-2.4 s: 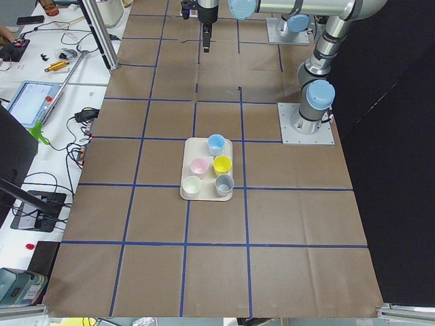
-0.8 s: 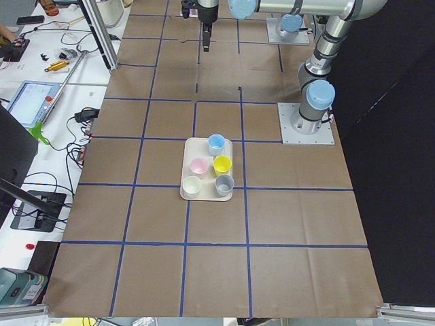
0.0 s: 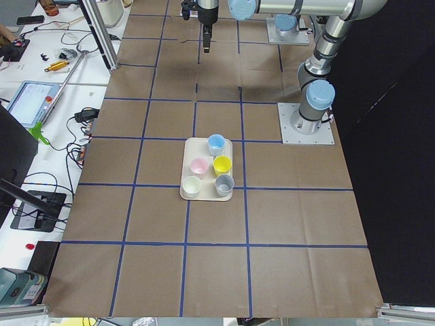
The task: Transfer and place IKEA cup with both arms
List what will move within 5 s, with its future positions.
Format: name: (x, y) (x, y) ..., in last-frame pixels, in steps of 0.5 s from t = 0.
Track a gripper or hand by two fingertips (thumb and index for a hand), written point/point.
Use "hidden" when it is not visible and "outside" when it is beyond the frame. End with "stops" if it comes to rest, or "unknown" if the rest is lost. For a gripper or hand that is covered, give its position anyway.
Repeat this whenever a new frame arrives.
robot's left gripper: (207, 53)/(208, 39) (207, 53)/(208, 40) (207, 54)/(208, 40) (207, 53)/(209, 39) (207, 54)/(208, 40) (207, 54)/(209, 40) (207, 54)/(209, 40) (213, 52)/(215, 35) (221, 49)/(221, 28) (221, 30)/(219, 7) (211, 15)/outside
robot's right gripper: outside outside (200, 1)/outside outside outside outside outside outside outside outside outside/(219, 3)

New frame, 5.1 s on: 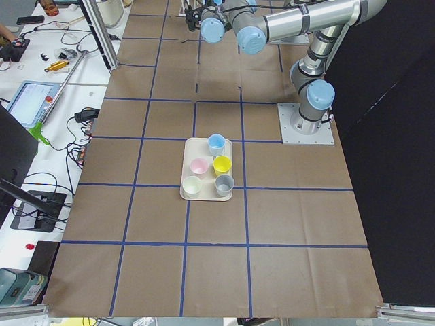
light blue cup: hidden hidden hidden hidden hidden hidden hidden (214, 71) (205, 89) (197, 110) (196, 125)
robot's left gripper: (210, 14)/outside (212, 10)/outside (215, 6)/outside outside outside outside outside (219, 42)/(219, 42) (203, 88)/(203, 87) (193, 117)/(193, 117) (194, 128)/(194, 127)
robot's right gripper: outside/(219, 3) outside/(219, 3) outside/(219, 3) outside/(219, 3) outside/(219, 3) outside/(219, 4) outside/(211, 1) outside outside outside outside

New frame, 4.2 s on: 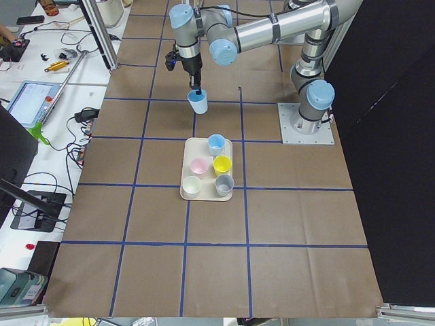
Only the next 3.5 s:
light blue cup: (198, 102) (197, 116) (195, 131) (195, 142) stops
human hand: (16, 45)/(22, 43) (16, 45)/(22, 43) (16, 45)/(22, 43) (16, 45)/(22, 43) (16, 45)/(22, 43) (20, 40)/(26, 36) (26, 32)/(33, 26) (32, 24)/(40, 15)
robot's left gripper: (195, 102)/(195, 102) (193, 124)/(193, 124) (194, 130)/(195, 130) (196, 136)/(196, 135) (195, 138)/(196, 135) (190, 137)/(192, 126) (186, 97)/(191, 85) (195, 53)/(199, 42)

